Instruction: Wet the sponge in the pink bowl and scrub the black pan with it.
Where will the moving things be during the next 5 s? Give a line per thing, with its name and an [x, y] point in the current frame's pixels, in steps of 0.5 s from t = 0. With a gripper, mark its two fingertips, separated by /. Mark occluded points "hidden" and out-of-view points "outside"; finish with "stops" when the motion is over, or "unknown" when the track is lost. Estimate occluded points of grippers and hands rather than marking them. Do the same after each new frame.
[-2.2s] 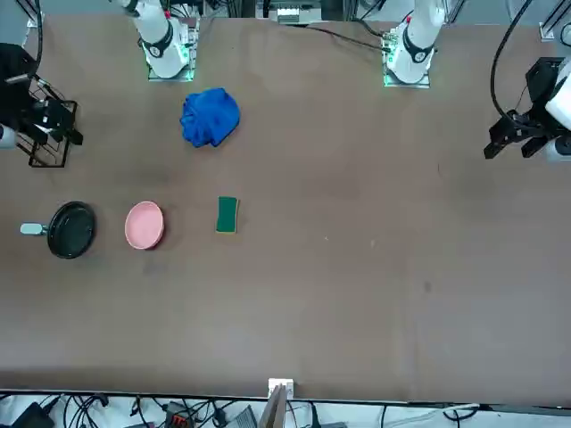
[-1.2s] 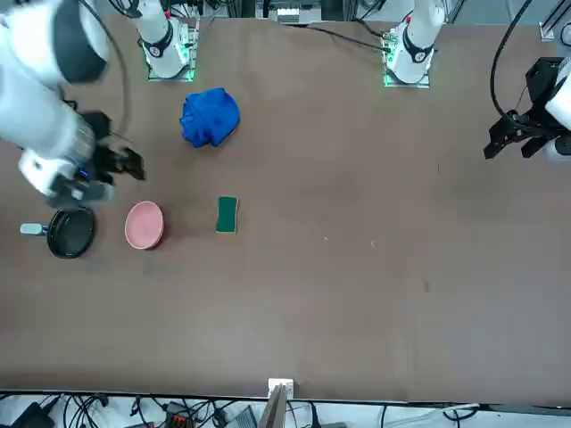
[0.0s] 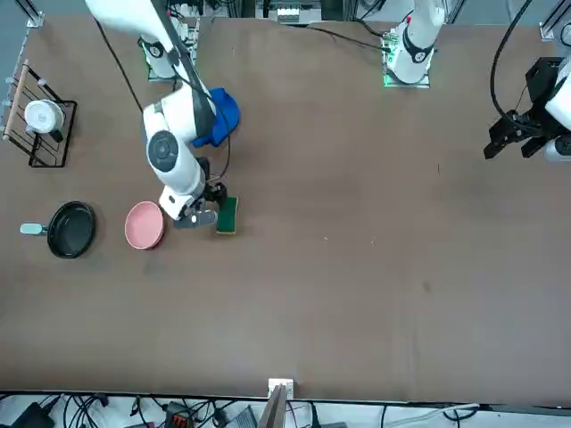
green and yellow sponge: [227, 215] [227, 215] [227, 215] [227, 215] [227, 215] [227, 215] [219, 217] [191, 221] [155, 218] [137, 216] [138, 221]
left gripper: [225, 200]/[204, 201] [235, 210]/[216, 210] [237, 213]/[218, 213] [238, 214]/[219, 214] [238, 214]/[220, 214] [236, 215]/[220, 215] [227, 217]/[213, 217] [198, 221]/[184, 221] [163, 218]/[148, 218] [145, 216]/[130, 217] [146, 221]/[131, 222]

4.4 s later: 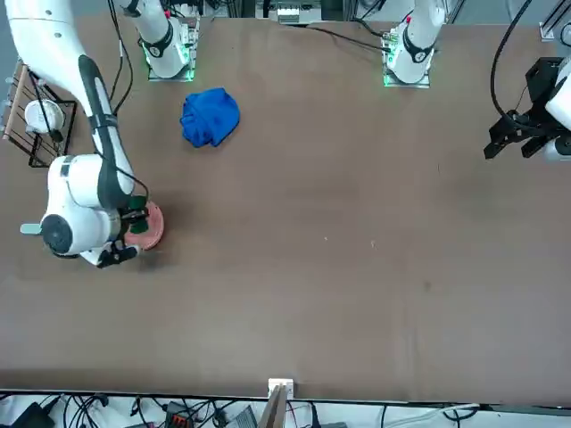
green and yellow sponge: [137, 215] [137, 219] [142, 225] [145, 226] [142, 225] [138, 221] [136, 218] [136, 218] [136, 218] [116, 218] [90, 218]
left gripper: [145, 215]/[130, 216] [145, 219]/[130, 220] [149, 225]/[135, 226] [153, 226]/[138, 227] [150, 224]/[135, 226] [146, 220]/[131, 222] [144, 218]/[128, 219] [144, 218]/[128, 219] [144, 218]/[128, 219] [124, 218]/[109, 219] [97, 218]/[82, 219]

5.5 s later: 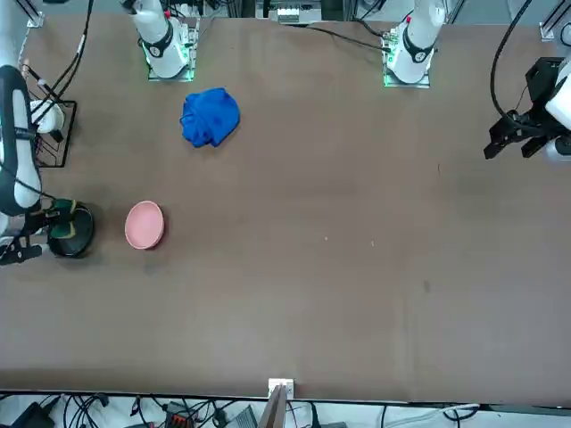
green and yellow sponge: [63, 218] [65, 222] [65, 226] [67, 230] [72, 233] [75, 228] [73, 222] [69, 223] [64, 231] [72, 235] [77, 228]
left gripper: [70, 218]/[55, 219] [72, 221]/[57, 223] [72, 225]/[58, 227] [74, 228]/[60, 230] [79, 232]/[65, 233] [82, 228]/[68, 229] [80, 222]/[65, 224] [76, 223]/[62, 225] [71, 229]/[57, 232] [79, 234]/[65, 236] [84, 227]/[70, 230]

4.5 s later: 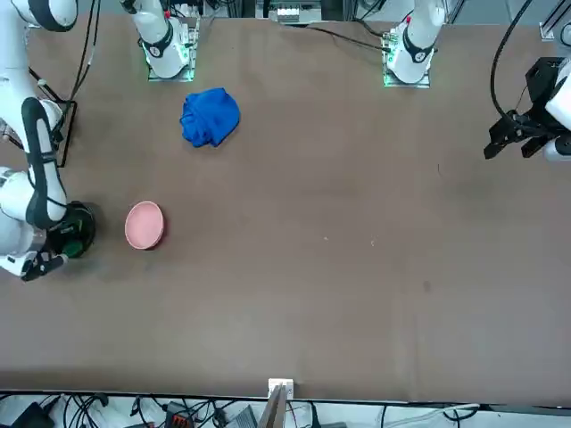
green and yellow sponge: [72, 235] [77, 228] [74, 228] [68, 230] [66, 231] [77, 232] [73, 225] [62, 228] [81, 225] [132, 220] [198, 221]
left gripper: [79, 234]/[65, 236] [84, 227]/[70, 230] [81, 227]/[67, 230] [75, 228]/[61, 231] [73, 230]/[59, 233] [84, 231]/[70, 234] [80, 224]/[66, 226] [70, 226]/[55, 230] [89, 223]/[73, 226] [141, 219]/[124, 221] [206, 220]/[191, 221]

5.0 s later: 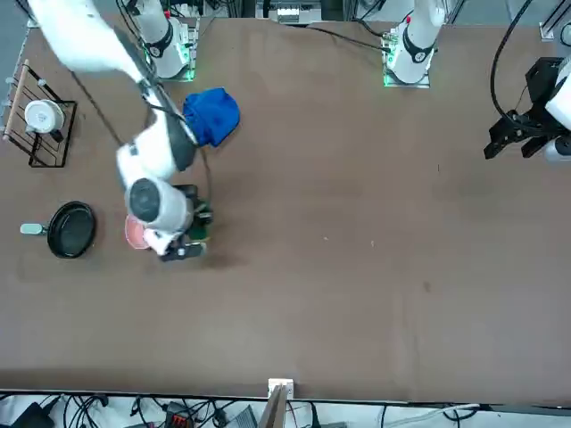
green and yellow sponge: [198, 221] [219, 224] [221, 227] stops
left gripper: [206, 220]/[191, 221] [227, 224]/[212, 224] [228, 226]/[214, 226] [230, 228]/[215, 228] [232, 228]/[214, 228] [233, 229]/[212, 229] [217, 229]/[194, 229] [177, 226]/[150, 226] [132, 218]/[99, 218] [103, 203]/[67, 204] [85, 183]/[48, 183]

